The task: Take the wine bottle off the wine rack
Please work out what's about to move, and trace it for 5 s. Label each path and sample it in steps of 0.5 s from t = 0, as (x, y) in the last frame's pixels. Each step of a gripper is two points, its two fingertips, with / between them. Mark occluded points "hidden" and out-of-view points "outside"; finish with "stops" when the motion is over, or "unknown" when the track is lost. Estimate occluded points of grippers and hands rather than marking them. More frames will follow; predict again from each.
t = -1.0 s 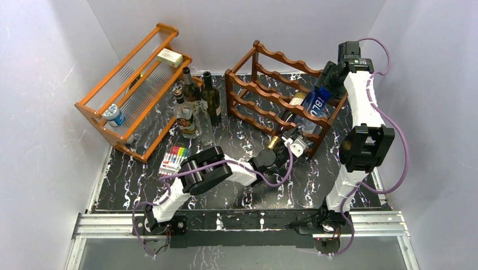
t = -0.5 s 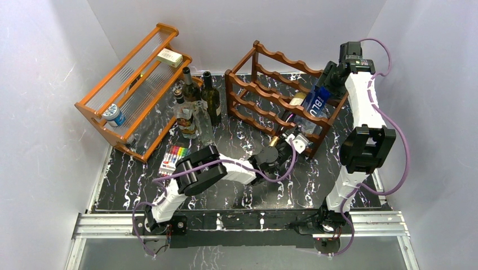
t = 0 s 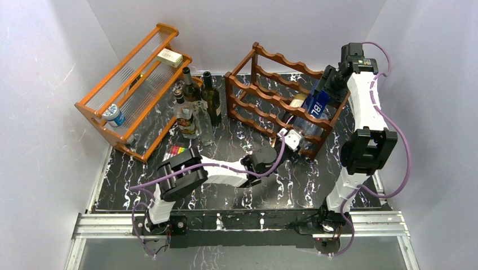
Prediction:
blue BLU bottle: (312, 113) (313, 117) (314, 119) (316, 121) (317, 121) (317, 120) (317, 120) (317, 121) (315, 123) (309, 129) (304, 134)
robot's left gripper: (298, 134)/(304, 139) (296, 140)/(301, 145) (291, 150)/(291, 150) (288, 149)/(300, 161) (295, 138)/(316, 149) (297, 140)/(317, 146) (298, 135)/(318, 141) (301, 134)/(315, 137) (295, 138)/(308, 140) (286, 141)/(297, 142) (276, 145)/(286, 145)
robot's right gripper: (315, 96)/(327, 103) (308, 98)/(325, 107) (308, 97)/(327, 107) (311, 96)/(330, 105) (311, 93)/(330, 102) (311, 91)/(330, 101) (311, 91)/(330, 100) (312, 90)/(331, 99) (307, 93)/(326, 100) (297, 93)/(317, 98) (282, 101)/(302, 95)

